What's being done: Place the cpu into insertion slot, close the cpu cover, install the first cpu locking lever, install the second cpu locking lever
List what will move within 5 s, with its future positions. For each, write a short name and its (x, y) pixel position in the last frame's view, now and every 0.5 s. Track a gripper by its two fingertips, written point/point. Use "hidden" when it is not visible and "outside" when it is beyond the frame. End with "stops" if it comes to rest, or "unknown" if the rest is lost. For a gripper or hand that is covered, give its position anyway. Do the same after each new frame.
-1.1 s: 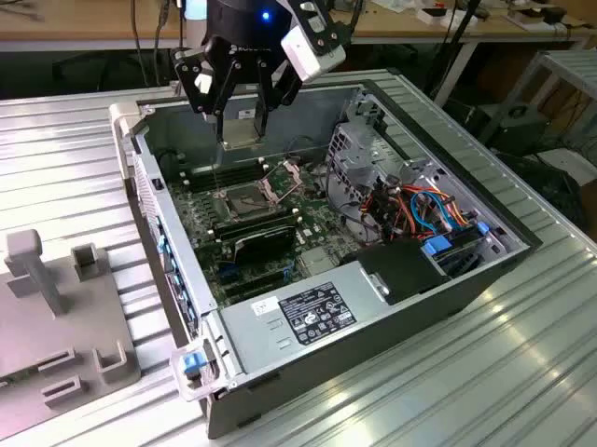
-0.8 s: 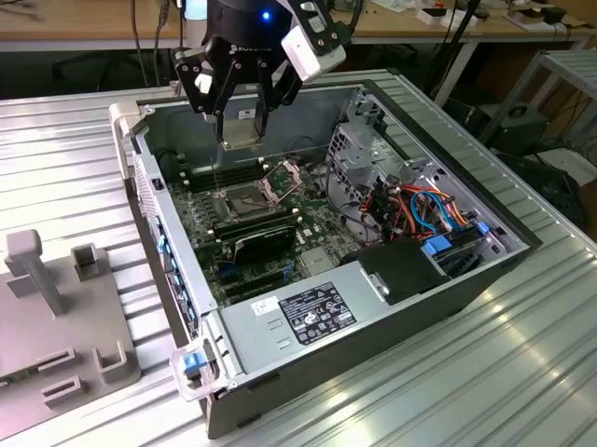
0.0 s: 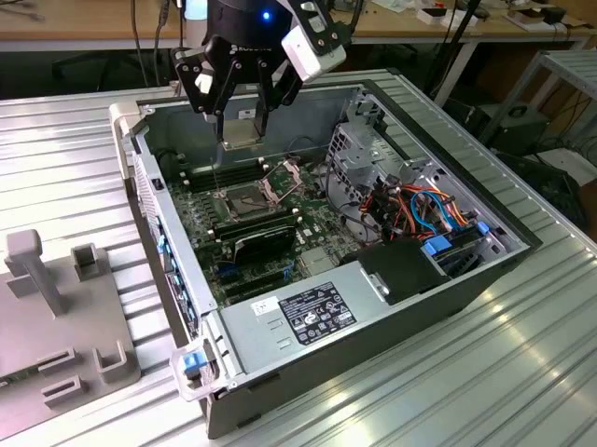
gripper: (256, 133)/(220, 137) (258, 132)/(222, 137) (261, 132)/(225, 135) (262, 133)/(226, 134) (263, 134)/(226, 134) (264, 135)/(227, 133) (264, 137)/(227, 132) stops

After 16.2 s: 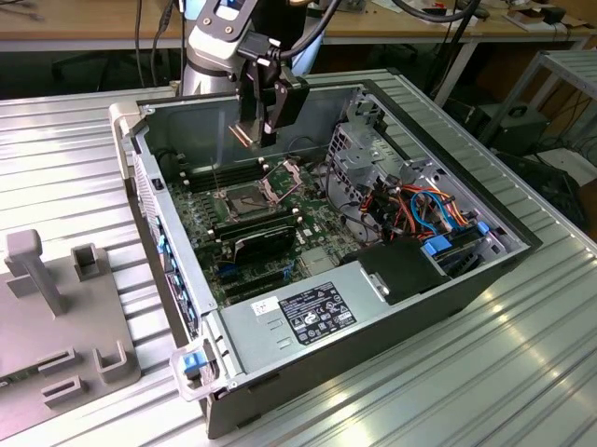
square silver CPU: (252, 133) (252, 133) (253, 133) (255, 133) (258, 133) (261, 133) (263, 133) (263, 133) (263, 135) (264, 140) (263, 141)
gripper: (266, 144)/(248, 123) (266, 144)/(248, 123) (266, 144)/(248, 123) (266, 141)/(249, 120) (276, 144)/(259, 123) (275, 144)/(259, 124) (275, 144)/(259, 124) (275, 144)/(259, 124) (275, 147)/(259, 127) (275, 151)/(260, 131) (274, 152)/(259, 132)

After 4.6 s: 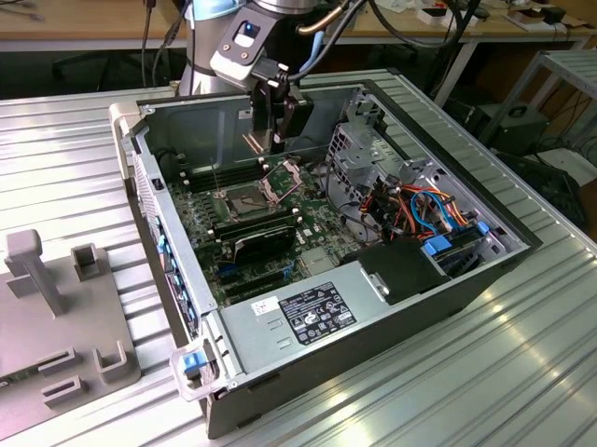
square silver CPU: (264, 141) (263, 141) (262, 142) (261, 145) (259, 147) (257, 149) (255, 153) (253, 158) (252, 163) stops
gripper: (275, 151)/(260, 131) (273, 152)/(259, 133) (272, 152)/(258, 132) (271, 155)/(257, 135) (269, 158)/(256, 139) (266, 159)/(254, 140) (263, 162)/(251, 144) (261, 169)/(249, 150) (259, 173)/(248, 155) stops

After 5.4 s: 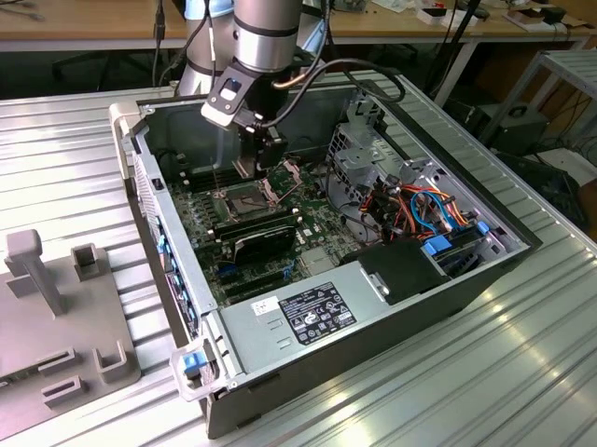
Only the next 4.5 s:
square silver CPU: (251, 166) (250, 170) (249, 174) (249, 176) (248, 178) (246, 180) (246, 183) (246, 186) (245, 188) (245, 191)
gripper: (259, 176)/(247, 158) (258, 180)/(247, 162) (257, 184)/(246, 166) (257, 186)/(246, 168) (255, 189)/(244, 171) (254, 189)/(244, 171) (254, 190)/(243, 173) (253, 195)/(243, 177) (253, 198)/(242, 180) (253, 200)/(242, 183)

